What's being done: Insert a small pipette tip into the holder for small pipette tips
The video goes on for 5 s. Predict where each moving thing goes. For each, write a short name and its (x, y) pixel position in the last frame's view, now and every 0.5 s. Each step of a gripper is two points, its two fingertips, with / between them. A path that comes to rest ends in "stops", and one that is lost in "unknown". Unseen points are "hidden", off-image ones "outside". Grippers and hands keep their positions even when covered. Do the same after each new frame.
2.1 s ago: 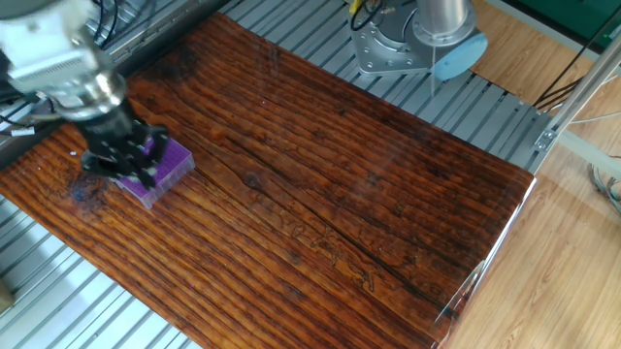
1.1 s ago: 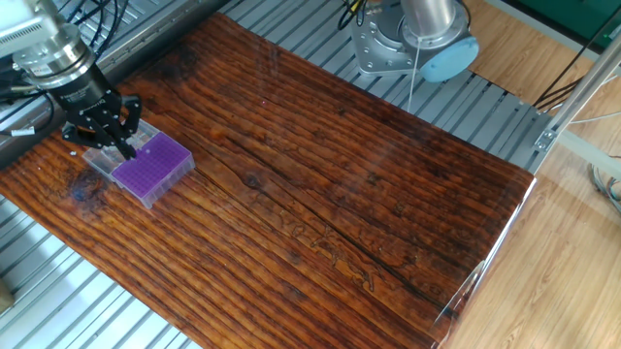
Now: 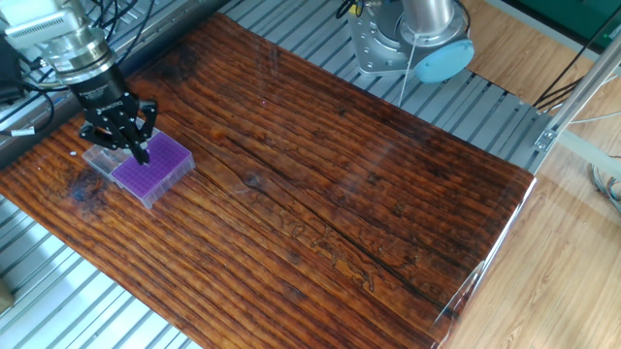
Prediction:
small clear pipette tip: (147, 167) (138, 166) (136, 168) (139, 171) (138, 176) (139, 181) (139, 182) stops
gripper: (146, 162)/(146, 162) (136, 161)/(136, 161) (135, 163)/(134, 163) (138, 166)/(137, 166) (136, 173)/(135, 173) (138, 176)/(138, 177) (139, 177)/(138, 177) (137, 180)/(137, 181) stops

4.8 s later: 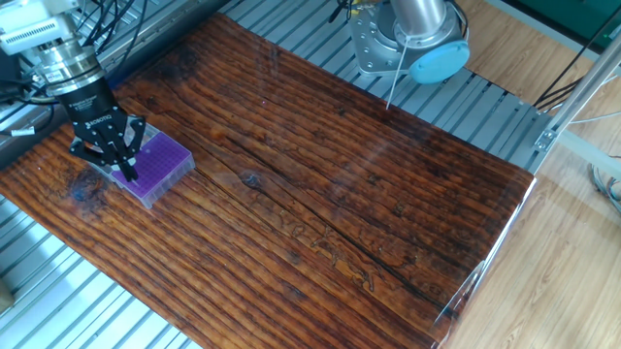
gripper: (135, 179)/(134, 180) (134, 181)/(133, 181) (134, 182)/(133, 182) (135, 183)/(134, 183) (136, 182)/(134, 183) (142, 179)/(131, 184) (144, 178)/(131, 184) (141, 179)/(131, 183) (147, 182)/(145, 182) (139, 173)/(139, 173) (132, 166)/(131, 166)

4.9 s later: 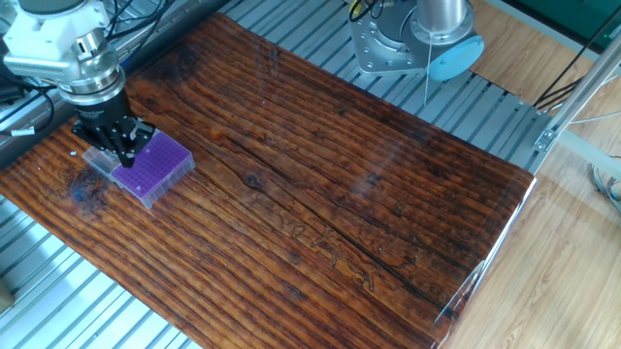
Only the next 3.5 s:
gripper: (131, 166)/(131, 166) (134, 167)/(133, 167) (153, 168)/(152, 167) (190, 182)/(189, 182) (201, 181)/(201, 180) (203, 179)/(203, 178) (240, 164)/(239, 164) (253, 158)/(253, 158)

